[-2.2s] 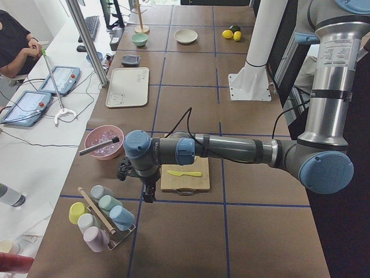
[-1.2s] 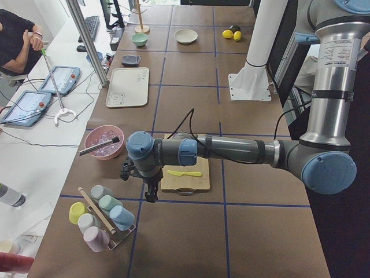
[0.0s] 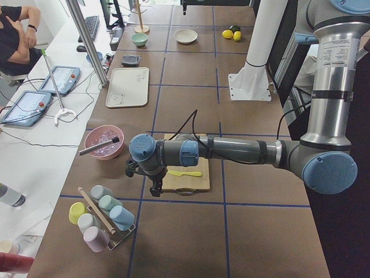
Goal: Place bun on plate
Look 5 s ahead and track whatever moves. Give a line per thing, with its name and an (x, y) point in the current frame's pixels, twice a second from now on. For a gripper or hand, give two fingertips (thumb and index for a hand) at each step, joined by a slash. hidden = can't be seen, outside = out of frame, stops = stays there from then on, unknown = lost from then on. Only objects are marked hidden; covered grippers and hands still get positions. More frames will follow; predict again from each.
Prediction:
round cream plate: (186, 37) (186, 37) (186, 37) (185, 37) (184, 38) (183, 46) (181, 59) (180, 72) (180, 79) (180, 80) (181, 82)
hand on the left: (18, 20)/(8, 17) (17, 20)/(6, 16) (16, 19)/(5, 16) (16, 19)/(5, 15) (16, 19)/(5, 15) (16, 19)/(5, 15) (16, 19)/(4, 15) (16, 19)/(4, 15) (18, 21)/(9, 18) (23, 26)/(19, 23) (28, 30)/(30, 28)
hand on the right: (26, 42)/(29, 48) (26, 42)/(29, 48) (26, 41)/(29, 47) (25, 41)/(29, 47) (25, 40)/(29, 46) (26, 40)/(29, 46) (26, 41)/(29, 47) (26, 41)/(29, 47) (29, 43)/(32, 49) (34, 45)/(37, 51) (40, 48)/(42, 53)
robot's right gripper: (184, 16)/(184, 12) (182, 27)/(183, 24) (183, 32)/(184, 28) (184, 33)/(186, 30) (185, 34)/(186, 33) (182, 32)/(182, 32) (174, 41)/(174, 41) (179, 64)/(179, 64) (185, 74)/(185, 74) (185, 74)/(186, 74) (180, 61)/(184, 59)

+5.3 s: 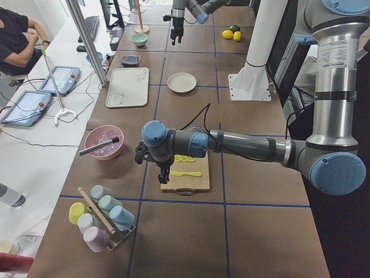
small white bun: hidden hidden (179, 142) (179, 142) (179, 142) (179, 142) (179, 136) (178, 129) (177, 121) (187, 88) (190, 78)
robot's left gripper: (168, 179)/(172, 160) (175, 148)/(181, 134) (171, 143)/(179, 130) (171, 146)/(178, 134) (173, 148)/(180, 136) (175, 148)/(182, 136) (177, 148)/(182, 138) (178, 144)/(181, 138) (177, 127)/(179, 122) (190, 91)/(191, 87) (192, 78)/(193, 75)
robot's right gripper: (173, 45)/(179, 43) (176, 22)/(178, 19) (182, 14)/(183, 11) (184, 11)/(183, 6) stops

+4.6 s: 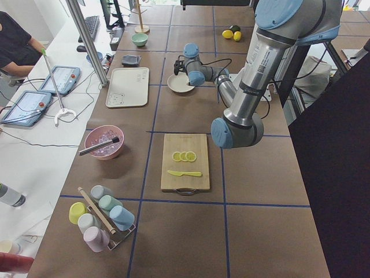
robot's left gripper: (192, 87)/(192, 83) (192, 79)/(192, 75) (187, 84)/(187, 80) (185, 84)/(185, 81) (184, 84)/(184, 81) (184, 85)/(184, 81) (183, 85)/(183, 78) (178, 89)/(180, 79) (177, 112)/(183, 102) (173, 147)/(181, 133) (166, 183)/(172, 164)

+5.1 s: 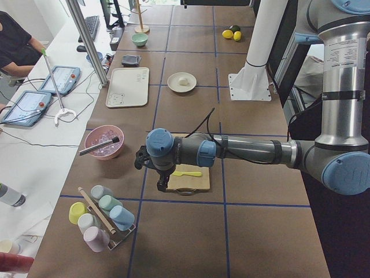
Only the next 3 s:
robot's left gripper: (165, 187)/(171, 167) (164, 192)/(169, 171) (172, 201)/(175, 180) (173, 200)/(177, 180) (175, 198)/(179, 177) (178, 195)/(182, 175) (178, 194)/(183, 174)

